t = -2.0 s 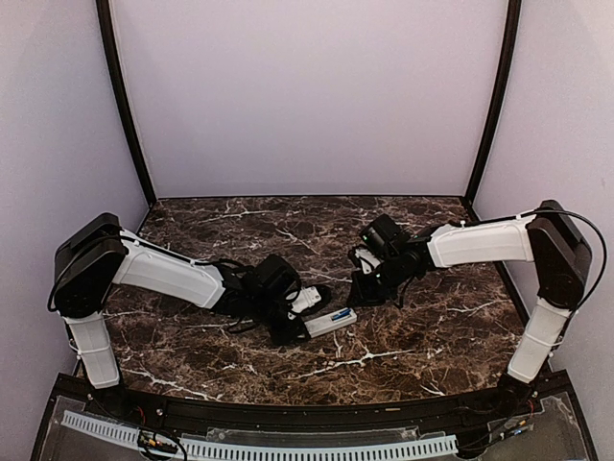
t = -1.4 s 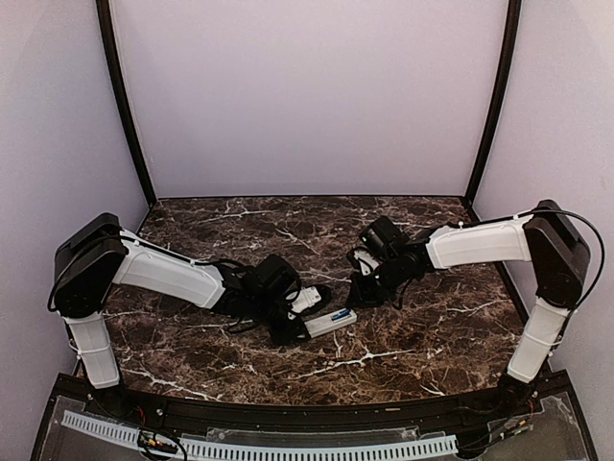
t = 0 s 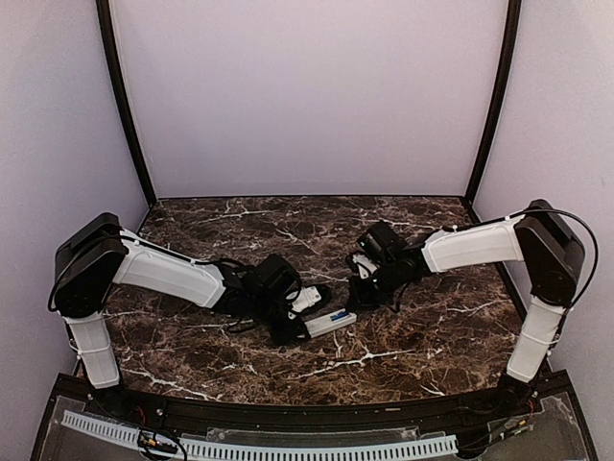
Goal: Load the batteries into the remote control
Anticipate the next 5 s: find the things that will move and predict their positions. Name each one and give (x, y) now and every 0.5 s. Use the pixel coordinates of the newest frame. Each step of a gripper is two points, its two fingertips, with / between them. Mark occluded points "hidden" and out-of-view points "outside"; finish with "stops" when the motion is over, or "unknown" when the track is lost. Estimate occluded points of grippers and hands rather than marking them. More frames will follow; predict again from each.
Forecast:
robot's left gripper: (302, 328)/(308, 339) (302, 328)/(308, 339) (301, 327)/(306, 339) (301, 323)/(305, 341) (289, 311)/(294, 338) (273, 276)/(284, 301) (270, 273)/(282, 298) (268, 271)/(282, 293) (207, 281)/(236, 278) (196, 310)/(221, 304) (208, 309)/(215, 308)
robot's right gripper: (346, 310)/(346, 310) (345, 312)/(346, 312) (341, 310)/(344, 309) (339, 275)/(347, 268) (342, 302)/(344, 290) (342, 322)/(342, 311) (341, 321)/(341, 316) (341, 321)/(341, 311) (329, 274)/(332, 261) (333, 276)/(336, 266) (335, 275)/(338, 265)

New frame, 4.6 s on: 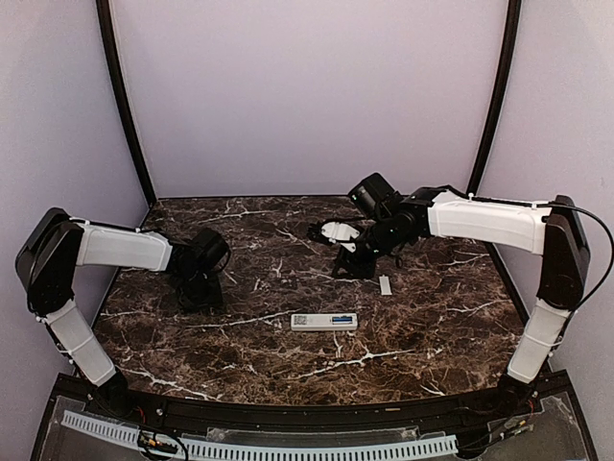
blue battery: hidden hidden hidden (286, 201) (296, 206) (297, 207) (294, 212) (311, 259) (328, 303) (335, 315) (338, 319)
robot's left gripper: (199, 310)/(218, 305) (213, 308)/(216, 307) (240, 245)/(243, 244) (289, 207)/(291, 209) (297, 207)/(299, 211) (297, 208)/(299, 211) (292, 206)/(299, 217) (264, 203)/(285, 225) (241, 252)/(266, 258) stops
robot's right gripper: (334, 276)/(337, 266) (337, 275)/(339, 265) (335, 223)/(341, 214) (321, 153)/(324, 143) (295, 196)/(296, 187) (291, 203)/(291, 200) (288, 205)/(288, 203) (307, 236)/(308, 234) (325, 309)/(325, 307) (326, 315)/(326, 313) (328, 317)/(329, 314)

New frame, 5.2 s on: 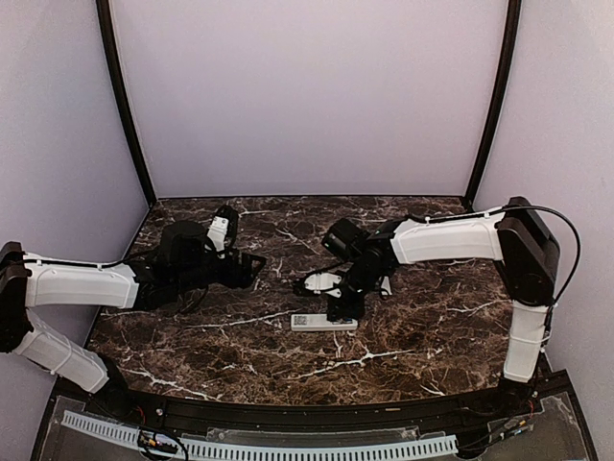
robot's left gripper: (238, 252)/(264, 260) (237, 253)/(263, 262) (248, 261)/(271, 282) (288, 300)/(291, 331) (297, 319)/(297, 340) (298, 325)/(300, 337) stops
robot's right gripper: (330, 319)/(330, 317) (332, 323)/(332, 317) (328, 320)/(328, 308) (348, 220)/(378, 206) (371, 204)/(398, 203) (346, 286)/(377, 286) (331, 317)/(359, 313) (334, 318)/(356, 314) (338, 317)/(357, 313) (334, 317)/(362, 308) (337, 295)/(350, 291)

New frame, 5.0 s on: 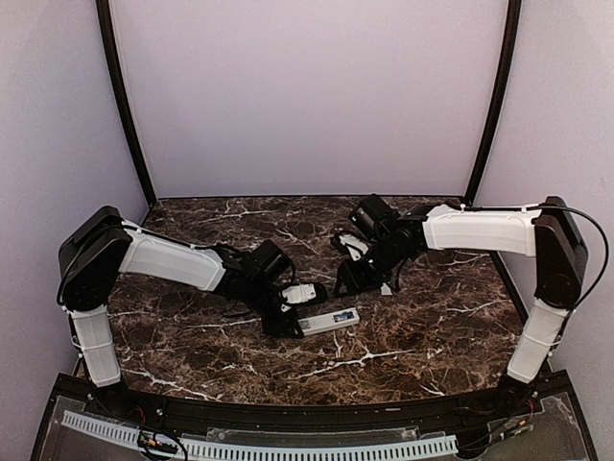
robot's left gripper: (299, 325)/(301, 337) (299, 325)/(301, 337) (299, 325)/(301, 337) (299, 325)/(301, 337) (299, 325)/(301, 337) (299, 325)/(302, 337) (299, 325)/(302, 337) (299, 325)/(302, 337) (299, 324)/(302, 337) (298, 311)/(304, 338) (300, 284)/(311, 309)
robot's right gripper: (336, 295)/(348, 292) (332, 310)/(332, 310) (343, 313)/(343, 313) (346, 312)/(346, 312) (335, 315)/(335, 315) (337, 317)/(337, 317) (347, 312)/(348, 312) (347, 309)/(347, 309) (341, 315)/(341, 315) (357, 261)/(371, 259) (386, 275)/(396, 273)

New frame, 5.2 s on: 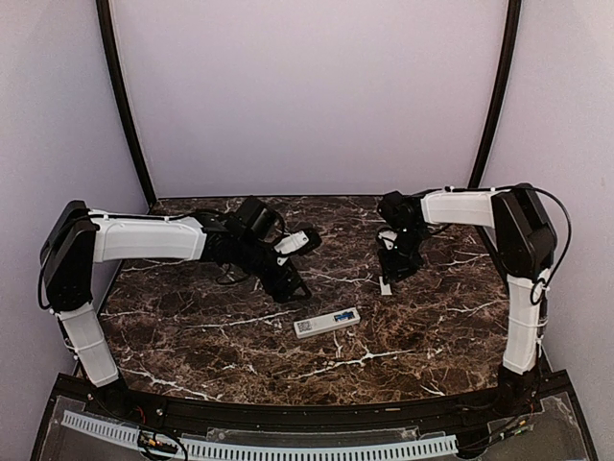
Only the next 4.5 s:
white remote control: (327, 323) (327, 323) (327, 323) (322, 318) (309, 306) (298, 300) stops
blue battery: (344, 317) (344, 317) (344, 317) (339, 313) (325, 301) (314, 294) stops
blue battery: (343, 314) (343, 314) (343, 314) (338, 310) (324, 299) (313, 292) stops
white battery cover: (385, 285) (382, 289) (374, 302) (371, 308) (369, 307) (368, 307) (367, 309) (366, 312) (367, 309) (369, 306)
robot's left gripper: (297, 275)/(310, 297) (296, 275)/(309, 296) (304, 314)/(309, 343) (304, 317)/(307, 336) (294, 312)/(296, 324) (269, 295)/(278, 315) (275, 280)/(286, 301) (280, 277)/(291, 297) (302, 286)/(309, 308) (305, 287)/(312, 308)
robot's right gripper: (386, 281)/(397, 279) (378, 284)/(388, 282) (367, 298)/(376, 296) (367, 309)/(378, 305) (376, 304)/(388, 301) (377, 310)/(387, 309) (366, 299)/(372, 298) (337, 320)/(342, 319) (367, 295)/(370, 294) (377, 305)/(380, 304)

